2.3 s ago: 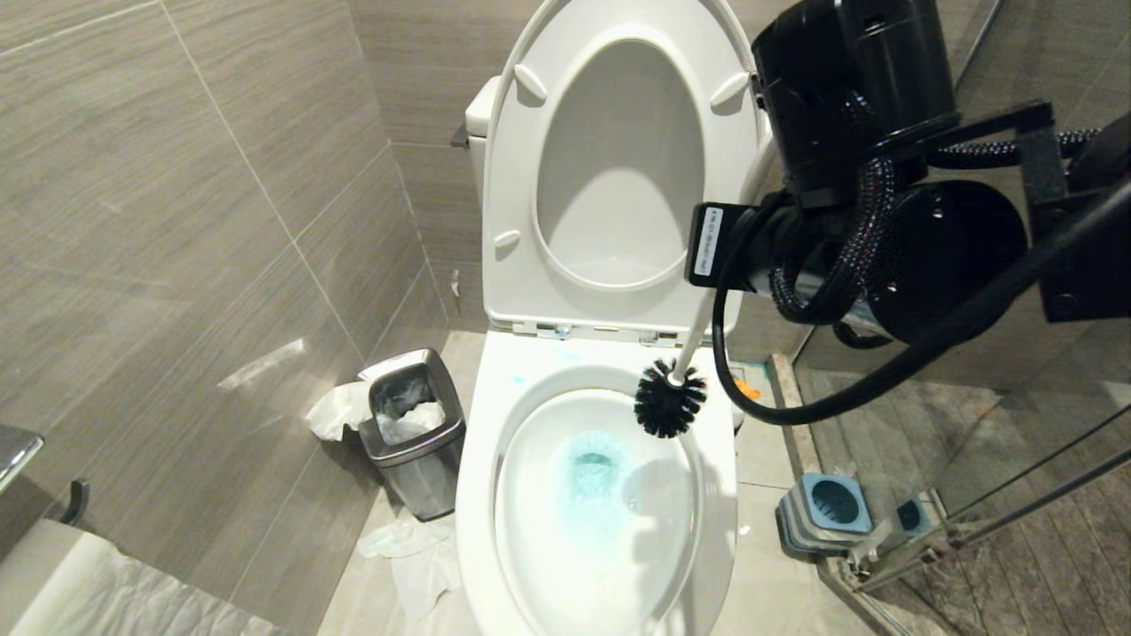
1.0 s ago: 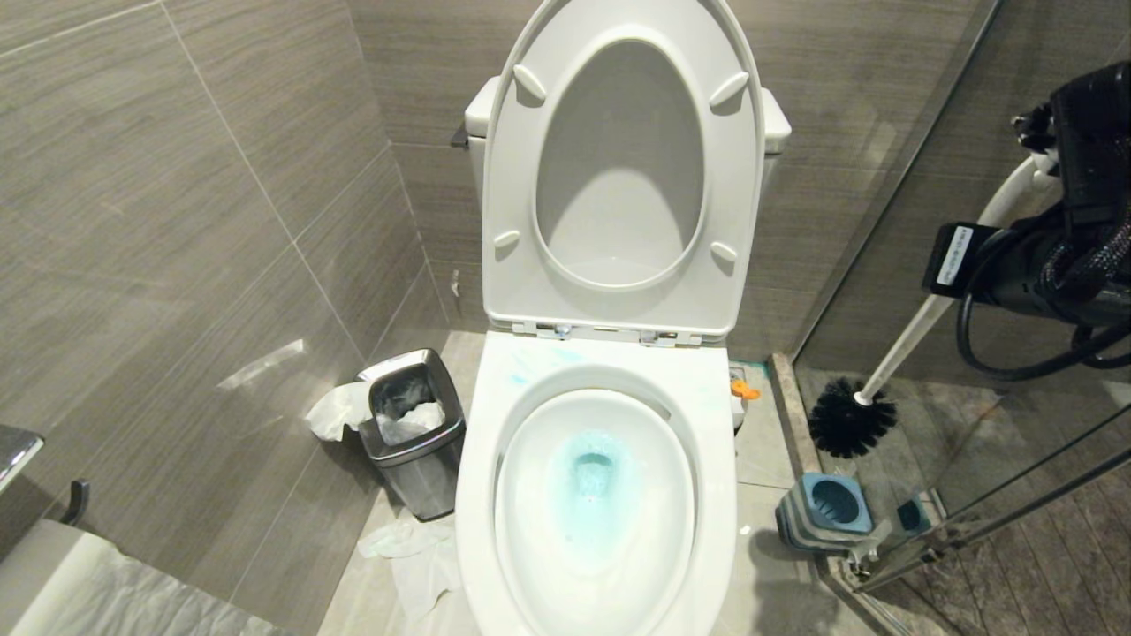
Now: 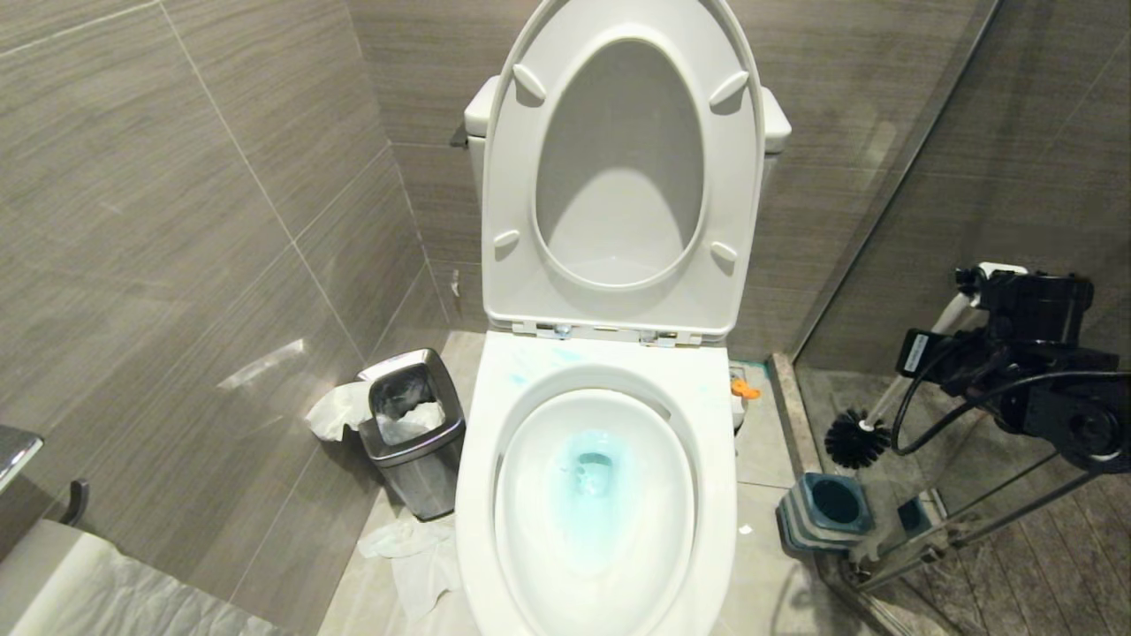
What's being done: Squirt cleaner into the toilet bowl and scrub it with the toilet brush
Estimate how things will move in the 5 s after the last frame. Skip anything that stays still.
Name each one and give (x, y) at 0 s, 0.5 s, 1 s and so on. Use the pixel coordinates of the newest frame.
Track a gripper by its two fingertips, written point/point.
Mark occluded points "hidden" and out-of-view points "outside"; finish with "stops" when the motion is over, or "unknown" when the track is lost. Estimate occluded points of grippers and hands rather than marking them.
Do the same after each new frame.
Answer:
white toilet brush with black bristles: (907, 376) (891, 405) (882, 428) (877, 448) (874, 466) stops
robot's right gripper: (923, 344)/(934, 346) (906, 379)/(917, 382) (894, 410)/(904, 412) (894, 434)/(904, 436) (886, 455)/(897, 458) (871, 452)/(920, 465) (878, 464)/(949, 480) (916, 448)/(1007, 458) (962, 342)/(1075, 335) (1035, 298)/(1128, 291) outside

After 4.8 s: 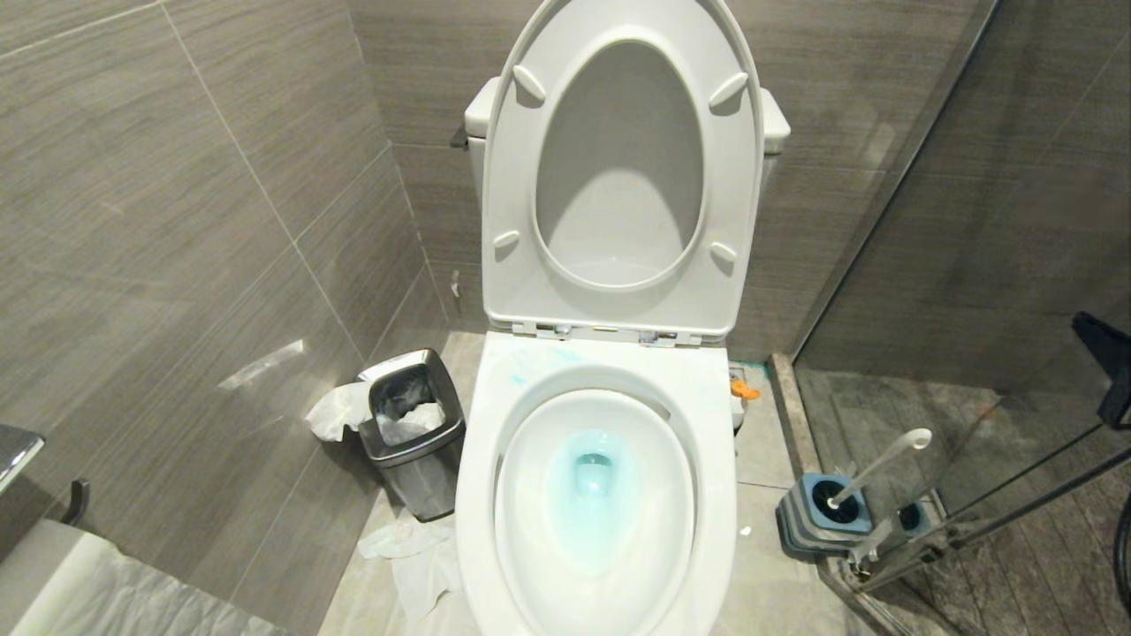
robot's right gripper: (1084, 318)/outside outside outside (975, 275)/(975, 274) outside outside outside stops

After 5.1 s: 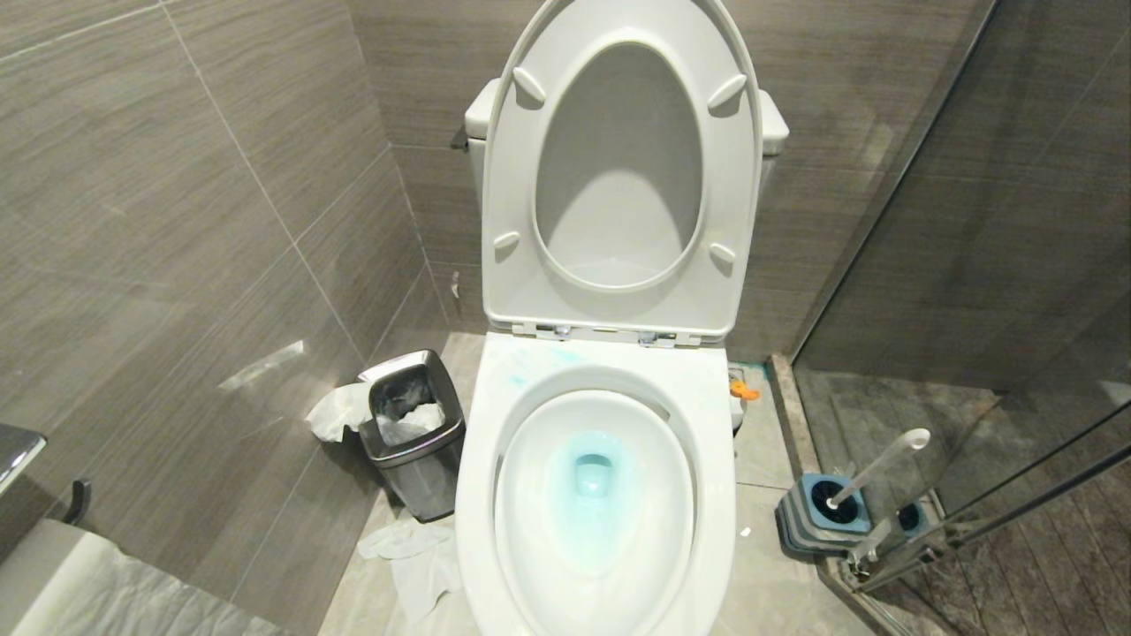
white toilet brush with black bristles: (870, 473) (870, 473) (870, 473) (870, 473) (870, 473) (872, 471) (878, 465) (884, 460) (897, 451) (914, 440) (932, 429)
robot's left gripper: outside outside outside outside (295, 17)/(297, 17) (322, 50)/(325, 50) (324, 51)/(326, 51) (309, 26)/(311, 26) outside outside outside

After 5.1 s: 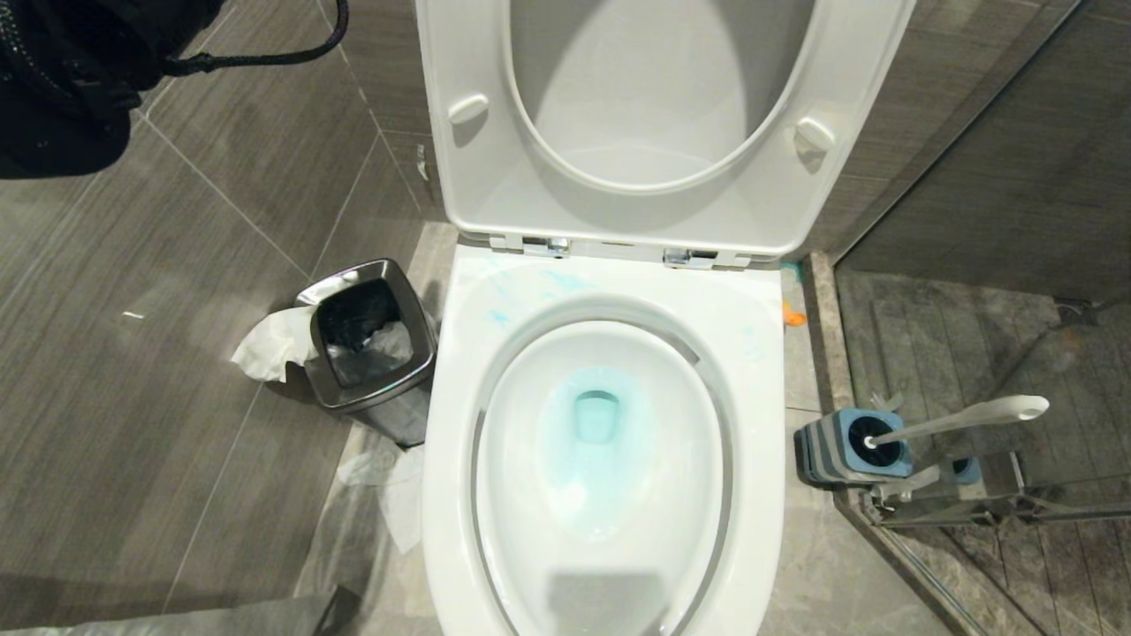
robot's left gripper: outside outside outside outside outside (427, 14)/(430, 15) (440, 42)/(443, 42) (414, 14)/(416, 15) outside outside outside

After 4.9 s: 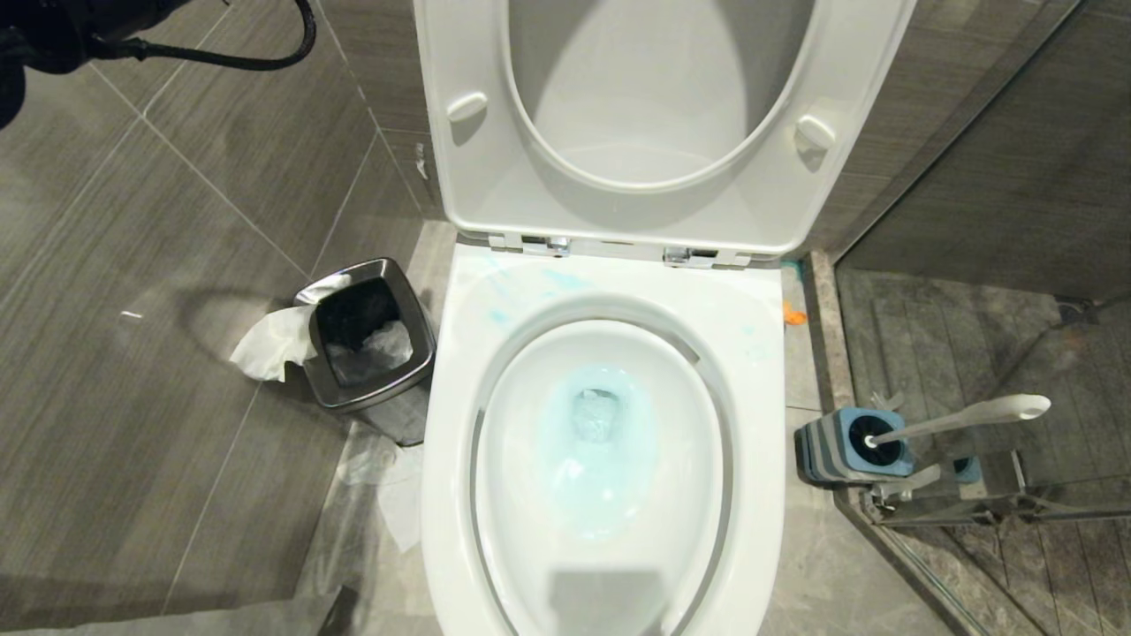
white toilet brush with black bristles: (937, 426) (964, 416) (975, 413) stops

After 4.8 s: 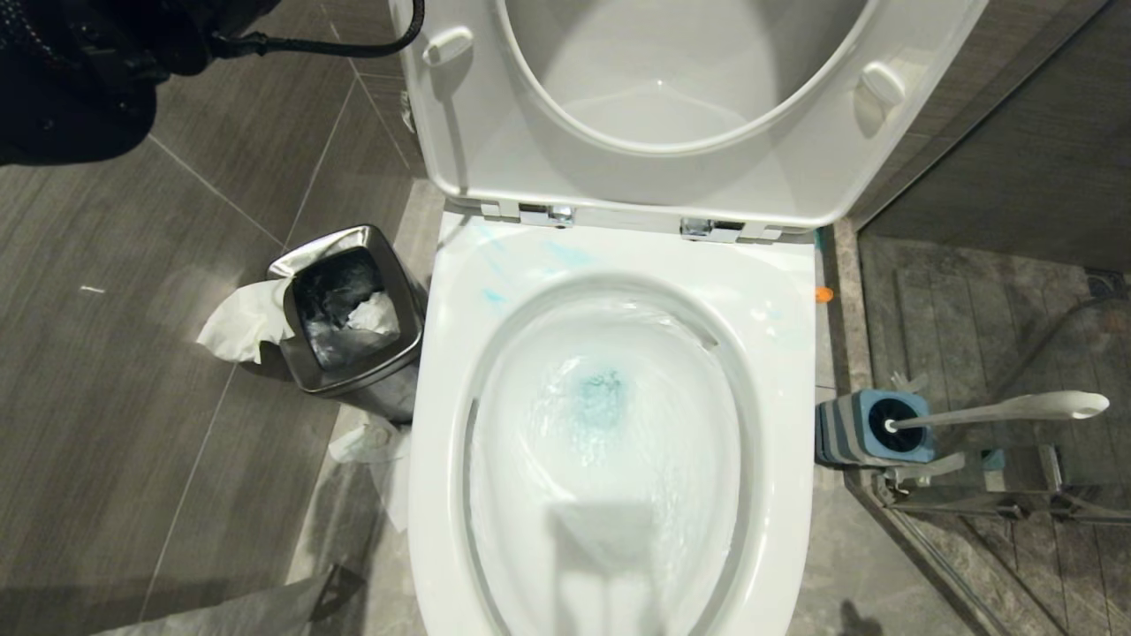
white toilet brush with black bristles: (975, 413) (975, 413) (975, 413) (975, 413) (971, 414) (960, 417) (929, 429) (917, 436) (918, 435) (927, 430) (958, 417)

